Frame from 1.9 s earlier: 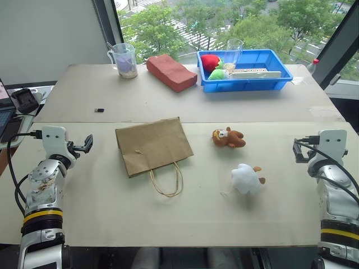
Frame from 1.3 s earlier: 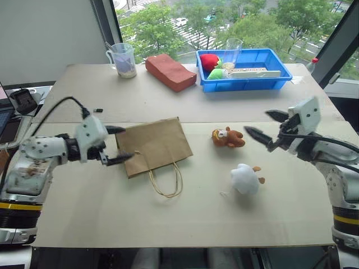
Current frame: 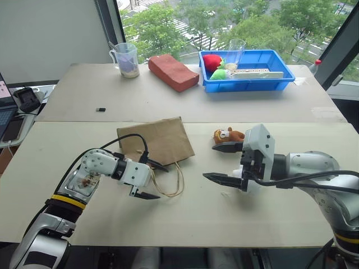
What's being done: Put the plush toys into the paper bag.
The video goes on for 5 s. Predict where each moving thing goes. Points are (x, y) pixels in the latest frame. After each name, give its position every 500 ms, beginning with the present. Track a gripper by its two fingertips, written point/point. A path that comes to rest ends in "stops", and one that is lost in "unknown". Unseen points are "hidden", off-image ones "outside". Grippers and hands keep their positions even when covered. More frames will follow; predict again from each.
brown paper bag: (155, 148) (155, 148) (155, 148) (155, 148) (158, 147) (158, 142) (152, 140) (146, 138) (138, 129) (136, 126) (142, 132)
left gripper: (161, 197)/(169, 171) (161, 195)/(169, 169) (160, 193)/(169, 167) (162, 192)/(171, 166) (170, 191)/(177, 175) (178, 161)/(178, 156) (174, 137)/(173, 134) (168, 117)/(167, 114) (150, 76)/(148, 73) (136, 63)/(134, 61) (160, 100)/(158, 98)
right gripper: (203, 174)/(211, 147) (203, 174)/(213, 147) (204, 174)/(214, 147) (205, 173)/(214, 146) (205, 171)/(216, 144) (207, 170)/(219, 146) (193, 164)/(202, 147) (174, 156)/(179, 146) (158, 148)/(161, 145) (156, 145)/(159, 142) (156, 132)/(162, 127)

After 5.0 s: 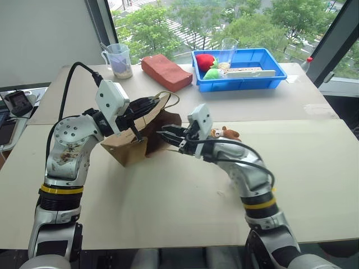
brown paper bag: (142, 132) (145, 133) (146, 130) (148, 133) (150, 137) (148, 138) (141, 133) (142, 136) (144, 134) (149, 135) (152, 135)
left gripper: (160, 100)/(158, 98) (160, 98)/(157, 95) (150, 85)/(148, 82) (164, 101)/(162, 98) (177, 118)/(175, 114) (174, 112)/(172, 109) (147, 76)/(144, 73) (150, 89)/(148, 86) (155, 98)/(153, 96) (162, 106)/(160, 103) (166, 110)/(163, 107)
right gripper: (156, 132)/(162, 127) (194, 140)/(206, 128) (217, 144)/(232, 129) (200, 144)/(211, 133) (183, 145)/(191, 137) (166, 148)/(168, 144) (160, 153)/(163, 149) (159, 151)/(163, 148) (159, 139)/(162, 137) (205, 158)/(211, 150) (236, 183)/(244, 165)

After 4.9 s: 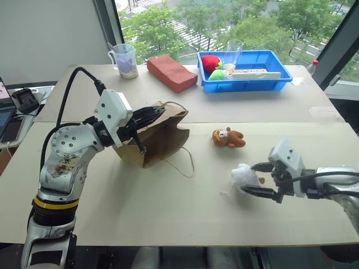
brown paper bag: (152, 135) (152, 135) (151, 136) (150, 136) (149, 137) (150, 136) (150, 136) (146, 133) (137, 142) stops
white plush toy: (247, 179) (219, 160) (175, 145) (146, 144) (140, 147) (140, 146) (140, 146) (140, 143) hidden hidden hidden
brown plush toy: (228, 138) (228, 138) (228, 138) (228, 138) (227, 138) (226, 137) (199, 146) (161, 135) (161, 141) stops
right gripper: (241, 188)/(250, 168) (215, 163)/(221, 153) (172, 146)/(176, 140) (158, 144)/(167, 131) (202, 142)/(214, 127) (220, 140)/(227, 132) (196, 147)/(200, 141) (162, 136)/(166, 131) (151, 140)/(164, 124) (165, 153)/(172, 142) (178, 158)/(179, 156)

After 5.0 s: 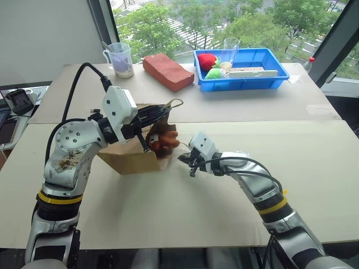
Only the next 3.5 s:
brown paper bag: (137, 142) (158, 139) (178, 136) (188, 139) (192, 140) (195, 140) (194, 138) (196, 150)
left gripper: (171, 108)/(169, 105) (178, 106)/(176, 103) (184, 104)/(183, 101) (161, 134)/(151, 115) (171, 151)/(159, 129) (183, 150)/(173, 136) (178, 141)/(174, 136) (174, 149)/(173, 147)
right gripper: (178, 158)/(179, 156) (178, 144)/(180, 141) (177, 129)/(180, 127) (190, 130)/(199, 113) (190, 131)/(202, 108) (195, 133)/(206, 108) (226, 140)/(235, 111) (251, 138)/(260, 109)

